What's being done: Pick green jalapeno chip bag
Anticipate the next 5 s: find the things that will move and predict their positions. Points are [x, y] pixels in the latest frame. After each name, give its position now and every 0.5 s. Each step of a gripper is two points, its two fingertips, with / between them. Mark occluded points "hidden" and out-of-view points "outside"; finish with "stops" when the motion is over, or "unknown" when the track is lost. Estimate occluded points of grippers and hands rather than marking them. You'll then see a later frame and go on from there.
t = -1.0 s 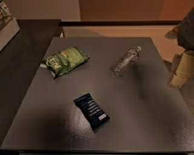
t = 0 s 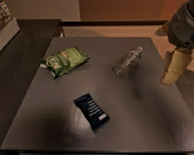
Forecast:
green jalapeno chip bag: [65, 61] [65, 61] [65, 61] [65, 61] [65, 61] [65, 61] [65, 61] [65, 61] [64, 61] [62, 58] [59, 53]
robot gripper: [165, 85]/[156, 33] [144, 81]/[133, 32] [124, 77]/[110, 31] [107, 73]/[91, 31] [96, 71]/[79, 33] [85, 68]/[66, 35] [79, 67]/[62, 39] [78, 67]/[62, 44] [75, 64]/[65, 52] [73, 60]/[67, 53] [71, 53]/[67, 47]

